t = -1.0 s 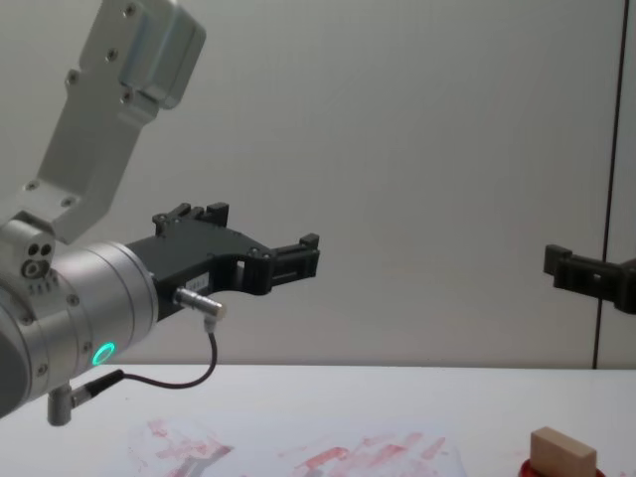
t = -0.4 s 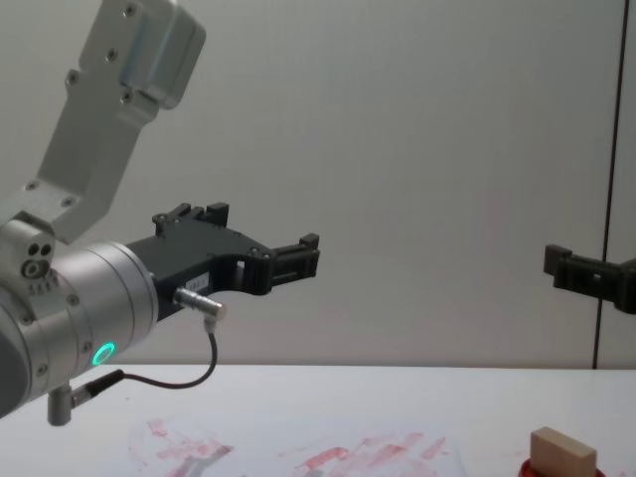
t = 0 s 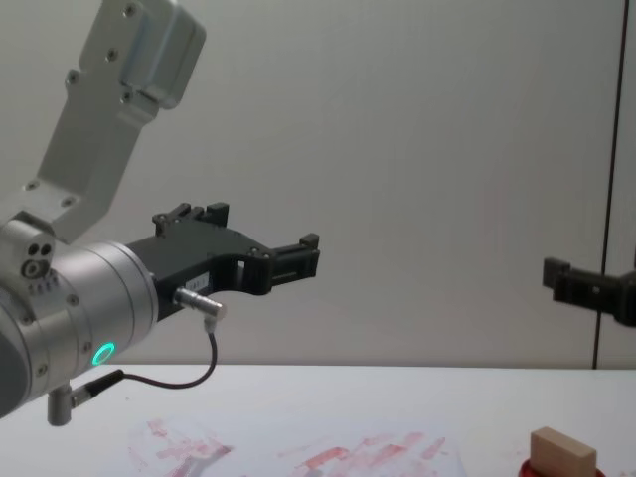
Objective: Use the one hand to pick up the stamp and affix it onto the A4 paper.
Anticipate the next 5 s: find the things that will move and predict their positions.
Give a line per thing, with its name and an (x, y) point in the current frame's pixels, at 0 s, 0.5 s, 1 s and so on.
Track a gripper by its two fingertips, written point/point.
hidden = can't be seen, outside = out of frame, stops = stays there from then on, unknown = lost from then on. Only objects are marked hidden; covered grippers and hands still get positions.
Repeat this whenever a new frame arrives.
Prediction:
wooden block stamp: (563, 458) (563, 458) (563, 458) (563, 458) (559, 459) (530, 463) (486, 469) (442, 474) (423, 475) (427, 475) (452, 457)
right gripper: (552, 271)/(634, 253) (549, 356)/(631, 332) (537, 423)/(613, 392) (527, 450)/(588, 423) (530, 458)/(568, 441) (508, 459)/(535, 448) (465, 465)/(492, 452) (421, 470)/(448, 456) (402, 475)/(428, 475) (406, 474)/(431, 471) (431, 453)/(456, 440)

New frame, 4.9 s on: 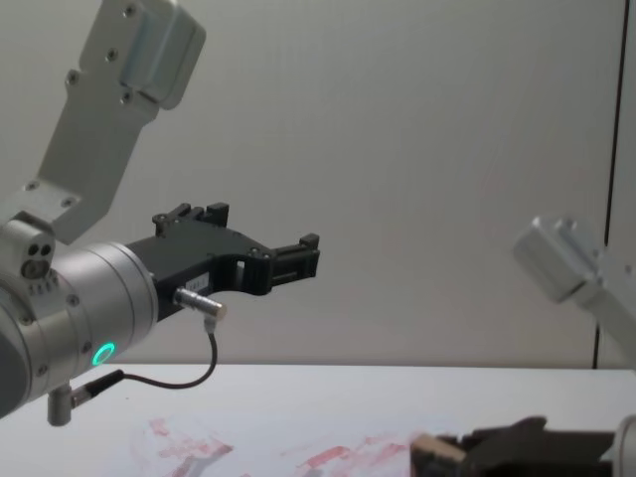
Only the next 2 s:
wooden block stamp: (440, 465) (497, 426) (537, 436) (551, 446) (549, 452)
right gripper: (419, 461)/(445, 448) (477, 419)/(501, 407) (516, 429)/(540, 417) (520, 446)/(553, 428) (502, 423)/(560, 394)

